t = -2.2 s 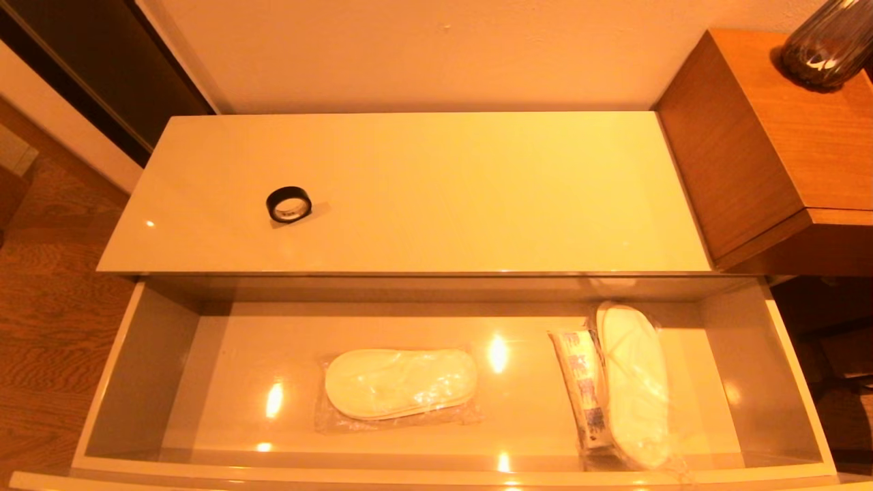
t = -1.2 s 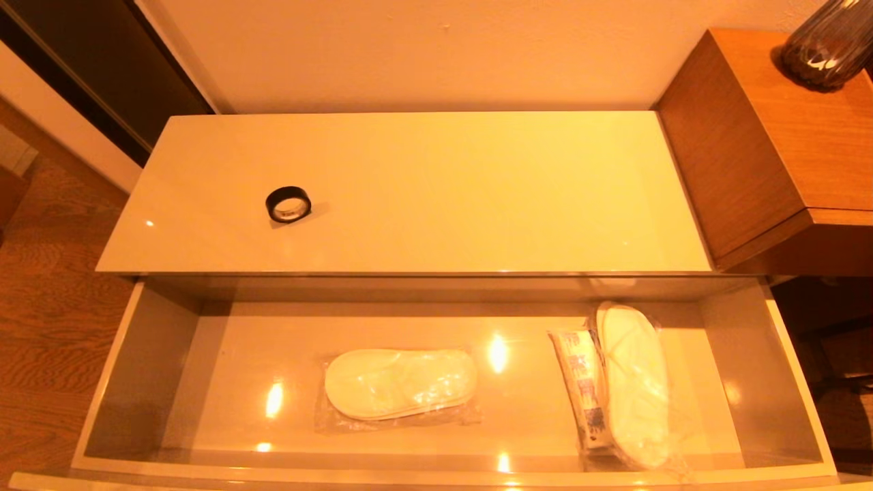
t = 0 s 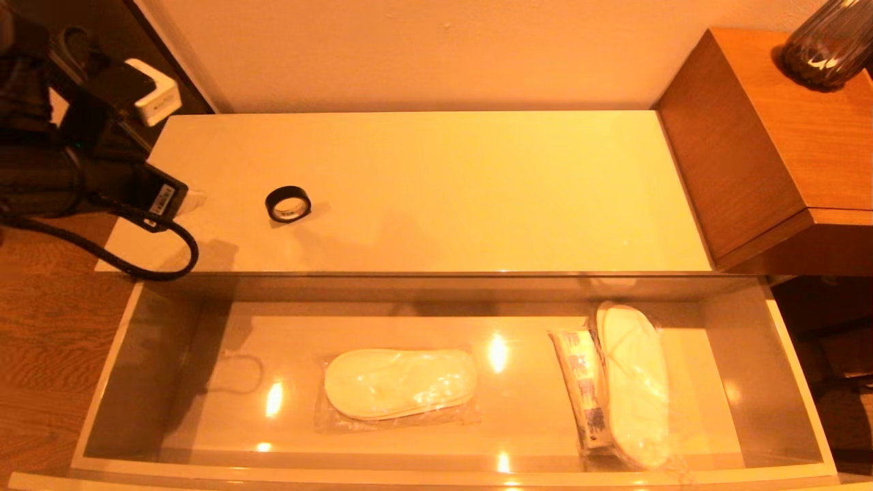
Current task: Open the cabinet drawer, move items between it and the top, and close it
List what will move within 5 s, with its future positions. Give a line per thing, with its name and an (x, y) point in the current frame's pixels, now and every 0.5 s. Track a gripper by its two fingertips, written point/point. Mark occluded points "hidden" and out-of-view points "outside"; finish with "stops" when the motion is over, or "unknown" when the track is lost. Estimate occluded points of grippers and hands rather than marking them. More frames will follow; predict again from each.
black tape roll: (288, 205) (288, 205) (288, 205) (288, 205) (288, 205) (288, 205) (278, 230) (250, 291) (222, 352) (243, 358) (265, 364)
left gripper: (205, 195)/(205, 202) (262, 192)/(253, 211) (296, 205)/(282, 233) (306, 207)/(296, 238) (309, 212)/(301, 237) (305, 213)/(300, 229) (289, 237)/(288, 245) (262, 290)/(265, 299) (235, 344)/(241, 353) (254, 354)/(263, 362) (274, 364)/(284, 371)

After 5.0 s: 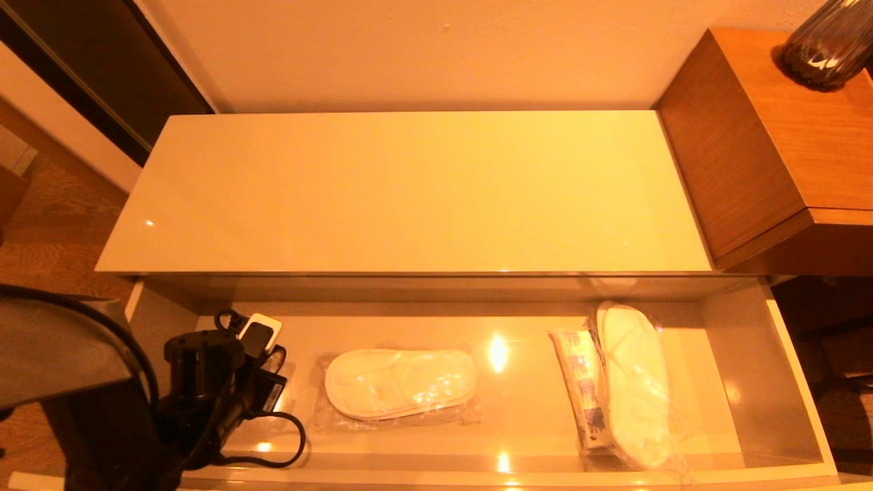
left gripper: (274, 364)/(284, 371) (281, 373)/(290, 378) (283, 374)/(295, 378) (281, 372)/(301, 373) (280, 371)/(301, 372) (279, 370)/(300, 371) (276, 369)/(296, 374) (270, 367)/(288, 375) (220, 353)/(234, 361) (170, 339)/(180, 346) (134, 329)/(140, 336)

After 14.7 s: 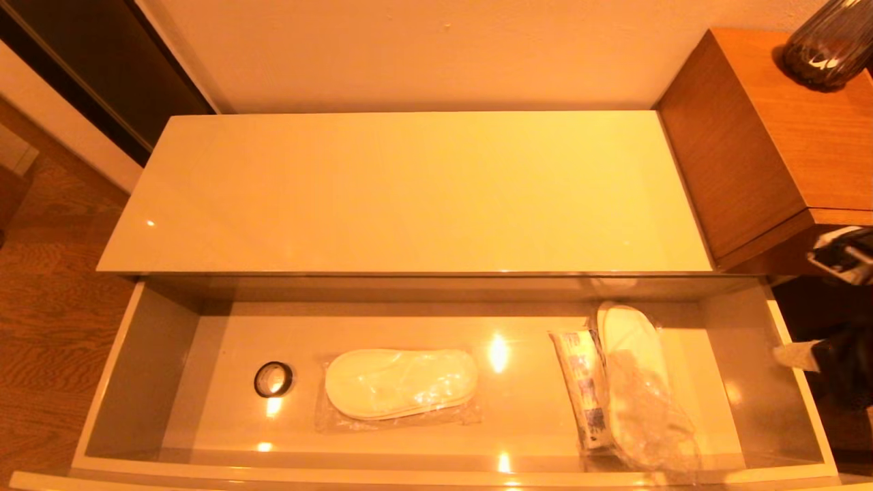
white slippers in plastic bag: (636, 386) (636, 386) (636, 386) (636, 386) (636, 386) (636, 386) (637, 386) (641, 385) (654, 382) (678, 372) (709, 371)
right gripper: (773, 356)/(775, 349) (746, 405)/(751, 401) (705, 424)/(715, 421) (663, 423)/(687, 420) (630, 422)/(672, 416) (611, 414)/(663, 408) (609, 407)/(660, 402) (624, 402)/(652, 399) (641, 394)/(650, 391) (660, 382)/(669, 379) (690, 384)/(698, 380)

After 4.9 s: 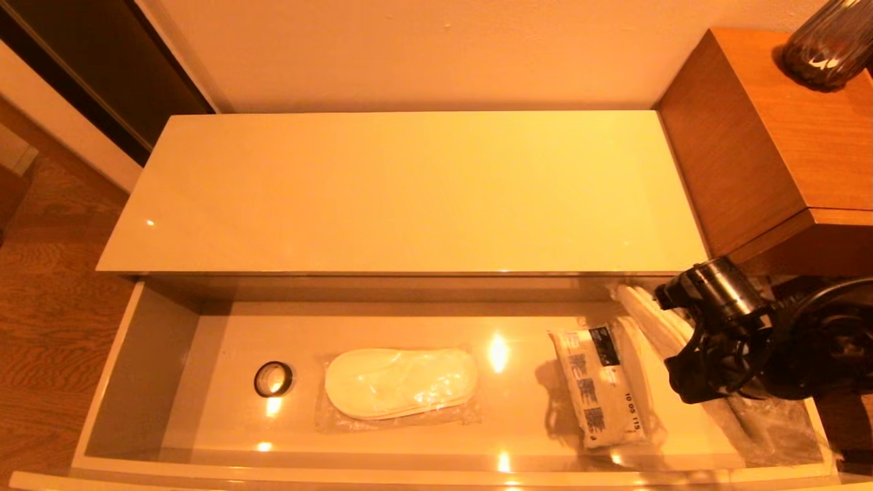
white slippers in plastic bag: (705, 368) (732, 390) (743, 293) (701, 204) (656, 191) (660, 189) (655, 190) (643, 191) stops
right gripper: (685, 381)/(693, 376) (727, 410)/(734, 405) (737, 304)/(743, 297) (689, 212)/(696, 206) (636, 205)/(644, 201) (635, 204)/(650, 199) (636, 203)/(667, 196) (636, 207)/(679, 200) (636, 241)/(666, 237) (632, 332)/(659, 326) (616, 374)/(643, 370)

